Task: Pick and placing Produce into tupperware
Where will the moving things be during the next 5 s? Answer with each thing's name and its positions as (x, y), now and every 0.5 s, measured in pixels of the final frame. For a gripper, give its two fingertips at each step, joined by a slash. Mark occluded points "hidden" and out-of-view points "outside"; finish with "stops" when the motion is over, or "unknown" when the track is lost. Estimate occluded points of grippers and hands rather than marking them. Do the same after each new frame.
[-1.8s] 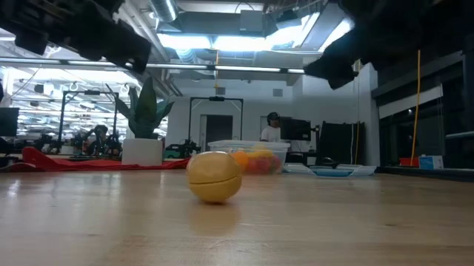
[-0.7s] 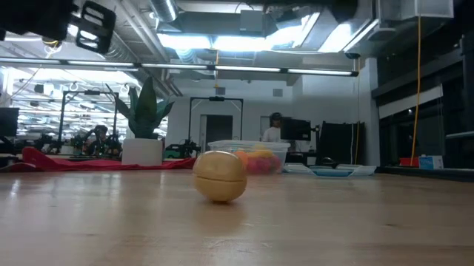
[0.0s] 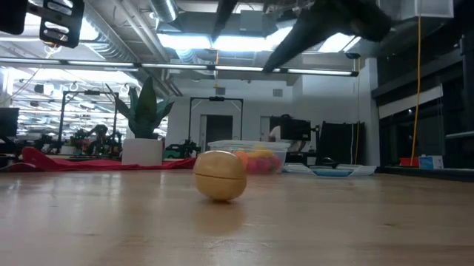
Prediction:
robot's right gripper: (220, 36)/(269, 69) (207, 44)/(260, 81) (204, 42)/(258, 80) (204, 42)/(258, 80) (204, 47)/(256, 82) (187, 69)/(243, 105) (188, 135)/(248, 160) (185, 156)/(248, 179) (180, 180)/(241, 199) (191, 185)/(250, 201) (210, 192)/(251, 198)

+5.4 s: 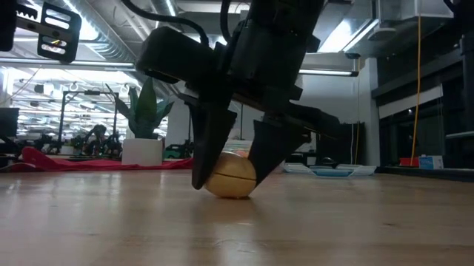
yellow toy fruit with seam: (229, 175) (224, 103) (261, 43) (182, 149) (177, 90) (210, 85) (250, 98) (241, 102) (245, 105) (250, 106) (254, 107)
robot's left gripper: outside outside (5, 5)/outside (15, 5)/outside (9, 3)/(5, 1) (14, 3)/(14, 2) (61, 22)/(50, 17) (113, 47)/(106, 43) (138, 68)/(137, 68) (154, 78)/(153, 77) (154, 78)/(153, 78)
robot's right gripper: (209, 191)/(248, 195) (204, 117)/(238, 127) (245, 52)/(264, 56) (161, 150)/(195, 164) (142, 59)/(162, 86) (178, 64)/(195, 81) (228, 90)/(249, 95) (226, 97)/(244, 102) (229, 103)/(243, 105) (242, 112)/(253, 114) (244, 110)/(254, 112)

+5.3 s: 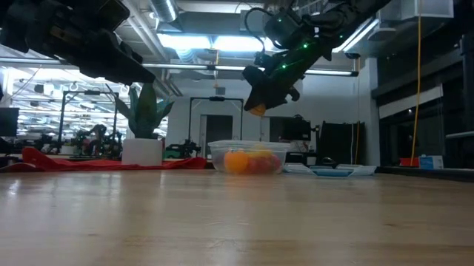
yellow toy fruit with seam: (257, 107) (248, 124) (242, 133) (243, 136) (244, 142) (246, 150) (248, 157) stops
robot's left gripper: (153, 78)/(153, 78) (154, 81)/(152, 80) (152, 90)/(149, 89) (151, 89)/(150, 89) (151, 89)/(151, 89) (152, 90)/(150, 89) (152, 82)/(150, 81) (120, 49)/(119, 49) (108, 32)/(108, 32) (110, 45)/(109, 45) (112, 46)/(111, 46)
robot's right gripper: (246, 110)/(256, 112) (237, 125)/(246, 128) (230, 137)/(240, 138) (233, 139)/(242, 140) (232, 139)/(243, 140) (234, 141)/(244, 141) (225, 110)/(234, 113) (210, 99)/(216, 104) (290, 39)/(282, 53) (350, 41)/(335, 53) (355, 48)/(339, 61)

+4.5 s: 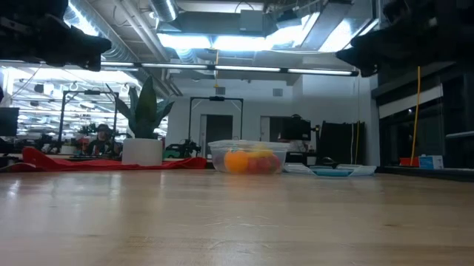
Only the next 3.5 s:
robot's left gripper: (110, 45)/(109, 45) (112, 46)/(111, 46) (118, 58)/(118, 58) (122, 61)/(120, 60) stops
robot's right gripper: (350, 41)/(335, 53) (355, 48)/(339, 61) (365, 60)/(350, 71) (364, 54)/(351, 65) (365, 53)/(351, 66) (375, 51)/(361, 66) (378, 62)/(364, 75) (381, 60)/(366, 74)

